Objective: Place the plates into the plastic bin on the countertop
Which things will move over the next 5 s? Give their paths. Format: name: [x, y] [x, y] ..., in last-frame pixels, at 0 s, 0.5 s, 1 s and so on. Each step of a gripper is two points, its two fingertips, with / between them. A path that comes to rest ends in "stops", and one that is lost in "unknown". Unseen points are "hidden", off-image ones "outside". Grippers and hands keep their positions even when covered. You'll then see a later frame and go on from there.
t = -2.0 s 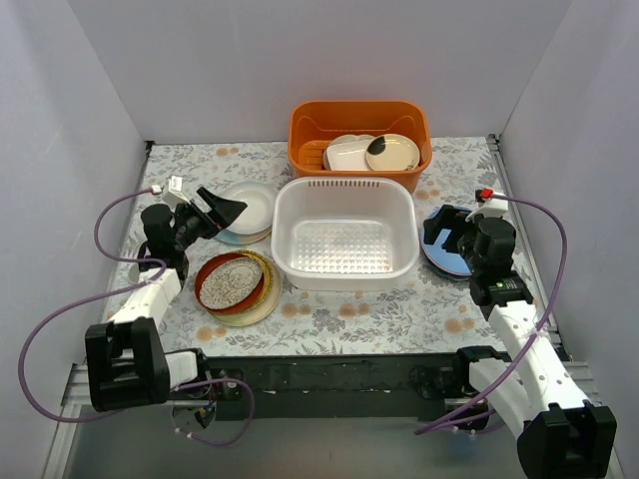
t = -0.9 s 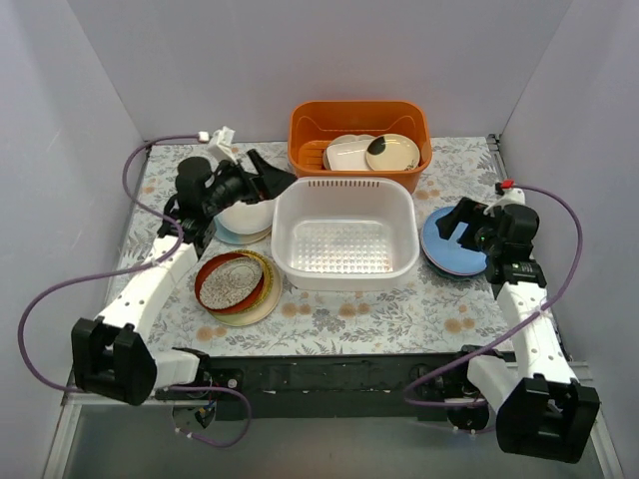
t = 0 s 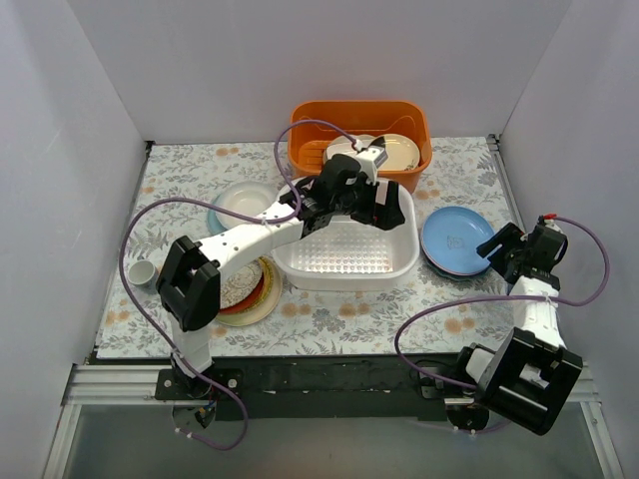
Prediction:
robot's left gripper: [375, 209]/[405, 220] [365, 205]/[395, 218] [361, 209]/[391, 222] [357, 215]/[387, 228] [354, 216]/[384, 230] [353, 218]/[383, 231] [356, 217]/[386, 231] [365, 217]/[393, 230] [366, 218]/[393, 231] [365, 219]/[393, 232] [360, 222]/[389, 234]
robot's right gripper: [480, 247]/[498, 263] [479, 255]/[491, 267] [481, 260]/[484, 263] [483, 259]/[484, 260] [476, 256]/[481, 261] [481, 257]/[481, 257] [492, 245]/[492, 245] [481, 251]/[489, 258] [484, 256]/[484, 256] [490, 243]/[490, 243] [457, 229]/[470, 237]

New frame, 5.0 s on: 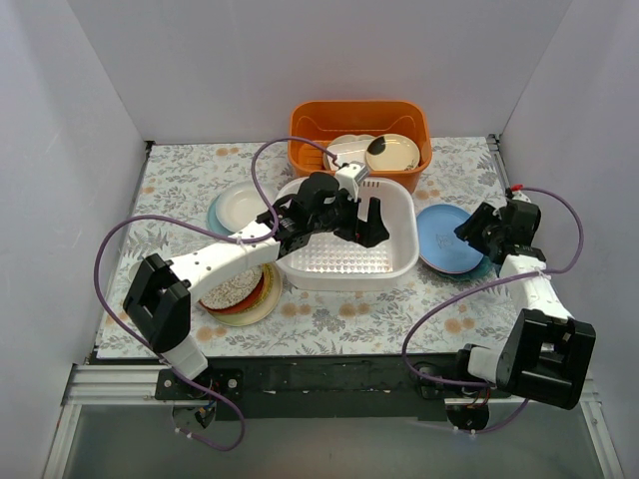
blue plate: [449, 237] [449, 237] [450, 238] [455, 242] [459, 244] [461, 245] [456, 246] [449, 246] [452, 245] [456, 244] [459, 243]
robot's left gripper: [360, 222]/[389, 234] [336, 220]/[366, 226] [335, 222]/[366, 228] [336, 223]/[366, 229] [338, 226]/[368, 232] [347, 227]/[376, 232] [377, 213]/[403, 217] [398, 227]/[426, 232] [414, 229]/[443, 235] [399, 249]/[429, 257] [380, 253]/[410, 266]
robot's right gripper: [457, 229]/[470, 237] [438, 229]/[457, 236] [414, 243]/[427, 245] [423, 247]/[423, 247] [426, 247]/[426, 247] [431, 239]/[431, 239] [433, 234]/[433, 234] [435, 234]/[435, 234] [438, 239]/[438, 239] [444, 250]/[446, 250] [450, 251]/[476, 260]

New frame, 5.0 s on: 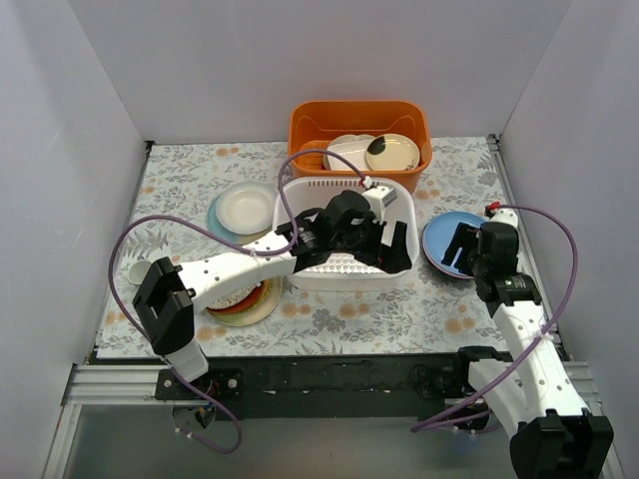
blue plate: [459, 243] [459, 243] [459, 244] [460, 244] [464, 233] [461, 227] [465, 211] [463, 207] [452, 206] [419, 211] [381, 217]
robot's left gripper: [381, 252]/[412, 265] [368, 267]/[396, 282] [373, 265]/[400, 283] [376, 259]/[402, 278] [373, 257]/[400, 276] [371, 252]/[399, 269] [372, 240]/[401, 255] [371, 236]/[400, 250] [353, 224]/[383, 233] [328, 209]/[359, 215] [300, 205]/[332, 205]
robot's right gripper: [448, 251]/[475, 259] [483, 256]/[504, 268] [492, 259]/[510, 270] [498, 263]/[498, 263] [501, 251]/[501, 251] [500, 242]/[500, 242] [505, 230]/[505, 230] [503, 225]/[503, 225] [491, 223]/[491, 223] [467, 219]/[467, 219] [420, 220]/[420, 220]

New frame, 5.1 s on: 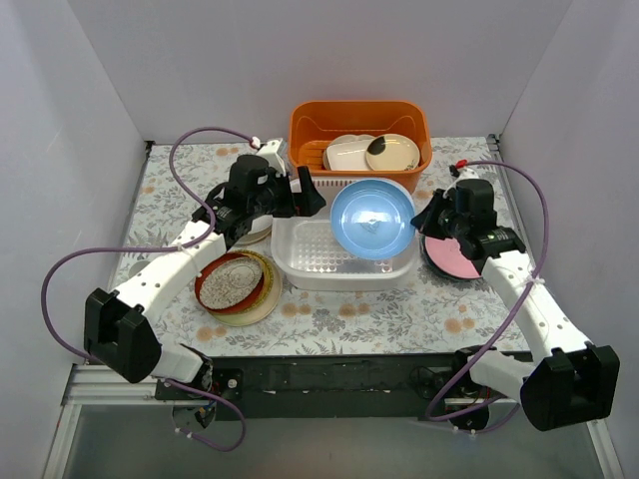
blue plate: [373, 219] [353, 225] [341, 228] [336, 233] [334, 236] [332, 241] [331, 242] [331, 248] stops
robot's left gripper: [294, 202]/[325, 201] [274, 207]/[305, 202] [266, 208]/[297, 203] stops
robot's right gripper: [413, 220]/[413, 220] [390, 223]/[390, 223] [379, 224]/[379, 224] [373, 227]/[373, 227] [371, 231]/[371, 231] [368, 236]/[368, 236] [366, 236]/[366, 236] [351, 230]/[372, 229] [348, 226]/[376, 225] [346, 223]/[373, 222] [347, 210]/[376, 209]

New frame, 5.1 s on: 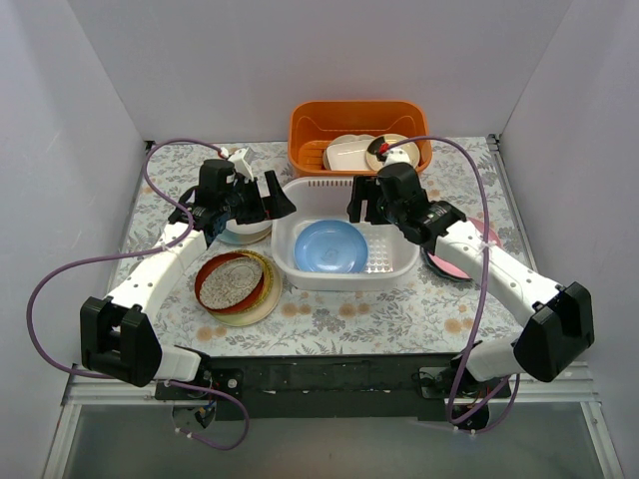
robot's right gripper: [348, 209]/[378, 208] [365, 201]/[398, 201] [421, 193]/[453, 202] [429, 197]/[458, 208] [440, 210]/[468, 224] [464, 227]/[490, 247] [471, 249]/[493, 273] [470, 249]/[488, 270] [470, 255]/[481, 269] [485, 243]/[499, 257] [486, 263]/[498, 278]

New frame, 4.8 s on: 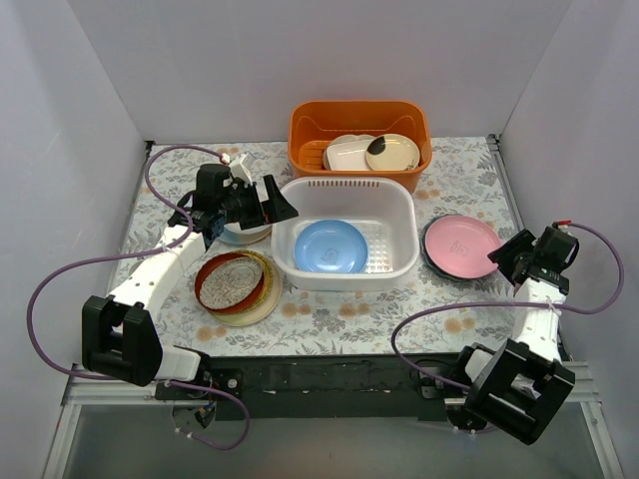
pink plate: [462, 246] [462, 246] [462, 246] [460, 245] [459, 244] [458, 243] [460, 239] [465, 229] [470, 219] [473, 211] [453, 203]
robot's right gripper: [491, 254]/[504, 268] [484, 261]/[495, 276] [479, 266]/[488, 277] [478, 267]/[485, 276] [481, 270]/[481, 270] [481, 270]/[481, 270] [485, 265]/[485, 265] [488, 258]/[488, 258] [495, 246]/[495, 246] [501, 237]/[501, 237] [494, 235]/[494, 235]

